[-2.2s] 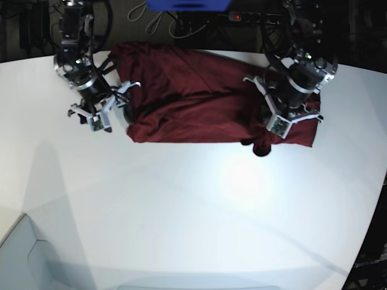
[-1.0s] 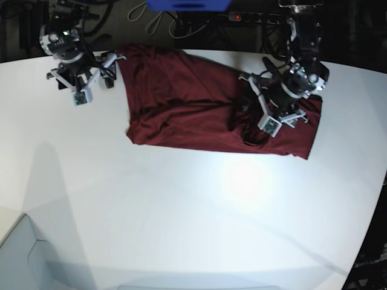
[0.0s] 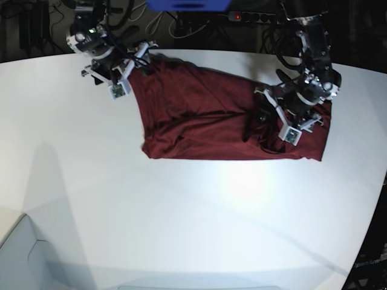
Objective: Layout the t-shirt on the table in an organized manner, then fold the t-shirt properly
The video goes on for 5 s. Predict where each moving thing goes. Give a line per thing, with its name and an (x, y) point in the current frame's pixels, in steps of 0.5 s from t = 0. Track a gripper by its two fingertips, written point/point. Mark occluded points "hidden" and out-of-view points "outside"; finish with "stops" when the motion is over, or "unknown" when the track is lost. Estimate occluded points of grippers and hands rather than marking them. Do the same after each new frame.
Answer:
dark red t-shirt: (227, 118) (229, 119) (233, 122) (237, 121) (239, 121) (244, 122) (250, 123) (257, 123) (271, 124) stops
robot's left gripper: (281, 127)/(260, 117) (281, 127)/(260, 116) (281, 126)/(260, 116) (288, 137)/(265, 126) (345, 133)/(321, 129) (364, 108)/(344, 110) (368, 123)/(349, 127) (339, 133)/(338, 133) (331, 135)/(330, 135) (328, 126)/(328, 126) (310, 127)/(310, 127)
robot's right gripper: (148, 75)/(126, 83) (142, 87)/(140, 87) (149, 107)/(147, 108) (163, 111)/(161, 112) (163, 117)/(161, 118) (172, 134)/(170, 135) (195, 138)/(193, 140) (198, 143)/(196, 145) (269, 135)/(268, 137) (302, 116)/(302, 118) (314, 121)/(314, 123)

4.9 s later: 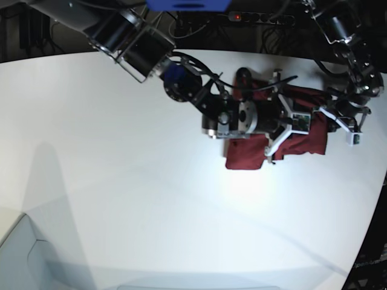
dark red t-shirt: (273, 123) (271, 118) (268, 114) (266, 112) (263, 114) (262, 115) (258, 115) (254, 115) (258, 119) (270, 128) (279, 136)
robot's left gripper: (320, 126)/(320, 126) (295, 129)/(295, 129) (305, 120)/(305, 120) (334, 126)/(333, 126) (372, 119)/(362, 116) (359, 135)/(333, 131) (274, 167)/(250, 152) (255, 157)/(234, 145) (263, 165)/(261, 165) (283, 178)/(281, 177) (278, 174)/(276, 173)
robot's right gripper: (313, 120)/(312, 123) (320, 128)/(320, 131) (314, 150)/(314, 153) (318, 141)/(317, 147) (323, 123)/(322, 141) (300, 163)/(286, 189) (200, 149)/(181, 165) (194, 131)/(174, 146) (193, 127)/(174, 142) (204, 115)/(185, 130) (231, 88)/(214, 107)

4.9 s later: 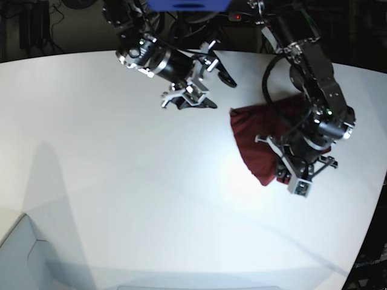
dark red t-shirt: (279, 136) (277, 137) (273, 138) (273, 138) (273, 138) (277, 138) (282, 137) (288, 136) (298, 128) (302, 124) (302, 124)
robot's left gripper: (278, 174)/(276, 174) (268, 170)/(267, 170) (271, 179)/(260, 176) (292, 188)/(272, 186) (276, 186)/(265, 185) (274, 200)/(273, 200) (299, 196)/(298, 196) (315, 183)/(313, 183) (355, 154)/(354, 154) (345, 127)/(344, 127) (359, 135)/(340, 144)
robot's right gripper: (232, 88)/(215, 106) (225, 81)/(209, 100) (216, 77)/(200, 96) (216, 78)/(200, 98) (215, 80)/(200, 100) (205, 87)/(188, 106) (206, 86)/(190, 105) (233, 70)/(218, 91) (243, 80)/(227, 101) (243, 77)/(227, 98) (242, 72)/(227, 93)

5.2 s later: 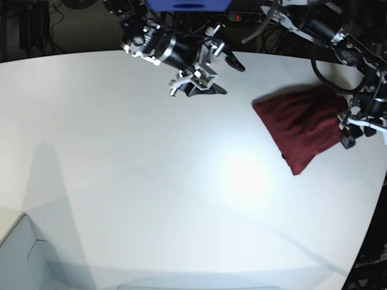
dark red t-shirt: (302, 124) (302, 124) (310, 123) (311, 123) (311, 123) (311, 123) (310, 123) (309, 123) (317, 118) stops
robot's left gripper: (364, 138)/(344, 147) (348, 133)/(338, 138) (357, 147)/(355, 148) (358, 152)/(355, 154) (369, 148)/(355, 159) (374, 117)/(361, 128) (357, 128)/(350, 134) (353, 132)/(353, 132) (379, 105)/(378, 106) (361, 86)/(361, 87) (375, 94)/(371, 105)
robot's right gripper: (242, 70)/(226, 91) (241, 68)/(226, 89) (241, 66)/(225, 86) (240, 66)/(225, 86) (238, 65)/(223, 85) (239, 68)/(223, 89) (234, 68)/(219, 89) stops

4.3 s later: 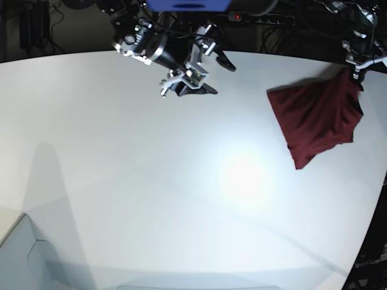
dark red t-shirt: (317, 116) (316, 117) (314, 118) (314, 119) (319, 123) (324, 126) (320, 124) (318, 123) (315, 125) (294, 126) (257, 126)
robot's left gripper: (358, 85)/(358, 85) (373, 87)/(367, 100) (371, 115)/(366, 127) (353, 119)/(349, 127) (362, 138)/(362, 139) (359, 157)/(358, 157) (364, 151)/(361, 160) (373, 133)/(364, 148) (356, 122)/(341, 134) (338, 133)/(325, 140) (299, 153)/(294, 153)
robot's right gripper: (232, 71)/(217, 91) (232, 70)/(217, 90) (232, 69)/(216, 90) (232, 70)/(216, 90) (231, 72)/(216, 92) (232, 77)/(216, 98) (228, 78)/(212, 99) (228, 78)/(213, 99) (229, 77)/(214, 98) (228, 74)/(213, 95) (205, 87)/(188, 105)

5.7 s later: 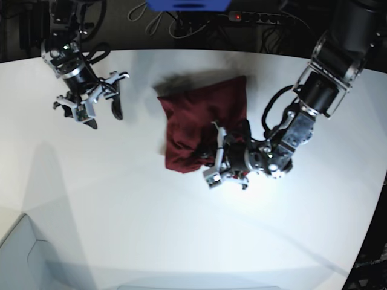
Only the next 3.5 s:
dark red t-shirt: (206, 126) (197, 128) (188, 131) (184, 132) stops
robot's left gripper: (205, 159)/(202, 152) (171, 159)/(170, 152) (178, 198)/(169, 164) (236, 227)/(208, 198) (320, 135)/(311, 132) (330, 54)/(330, 54) (295, 11)/(295, 11) (273, 1)/(273, 1)
robot's right gripper: (122, 120)/(100, 128) (106, 114)/(84, 119) (107, 112)/(85, 117) (106, 110)/(84, 117) (80, 98)/(79, 98) (82, 64)/(81, 64) (93, 17)/(93, 17) outside

